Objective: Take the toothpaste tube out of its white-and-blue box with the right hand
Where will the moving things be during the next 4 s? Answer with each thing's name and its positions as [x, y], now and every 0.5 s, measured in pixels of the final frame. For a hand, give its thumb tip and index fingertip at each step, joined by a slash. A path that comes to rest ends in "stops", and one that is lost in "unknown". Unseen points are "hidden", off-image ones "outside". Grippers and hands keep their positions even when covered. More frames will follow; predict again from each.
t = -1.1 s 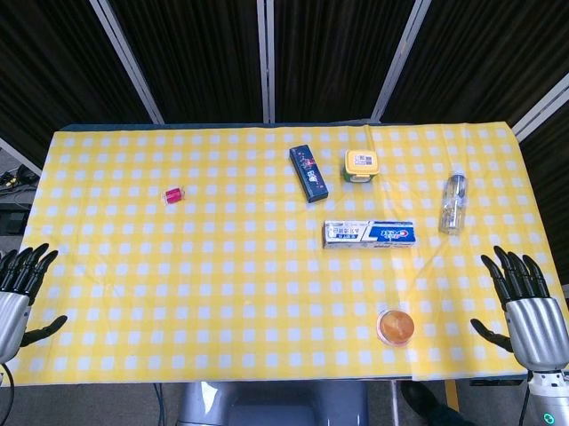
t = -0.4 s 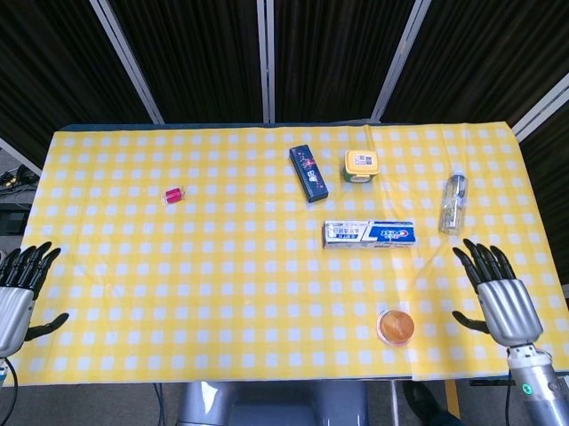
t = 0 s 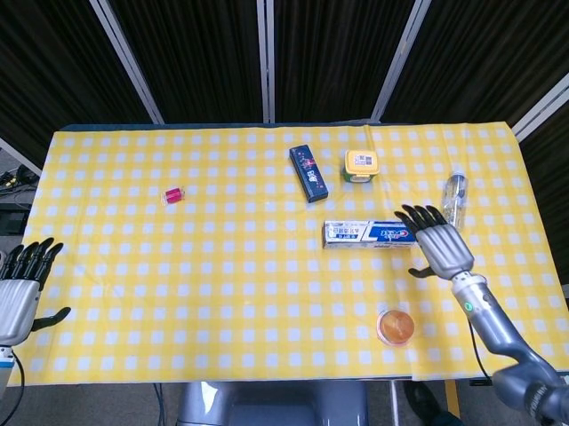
white-and-blue toothpaste box: [369, 234] [369, 234] [367, 236] [359, 234] [355, 223] [356, 198] [359, 187] [348, 224] [329, 258]
toothpaste tube: hidden hidden hidden hidden hidden [319, 219] [274, 216] [269, 211] [268, 211]
right hand: [409, 271]/[395, 212] [375, 255]/[363, 204] [364, 249]/[357, 220] [356, 245]/[347, 218] [352, 239]/[331, 215] [352, 216]/[315, 217] [355, 211]/[314, 212] [338, 242]/[315, 226] [324, 267]/[306, 237]

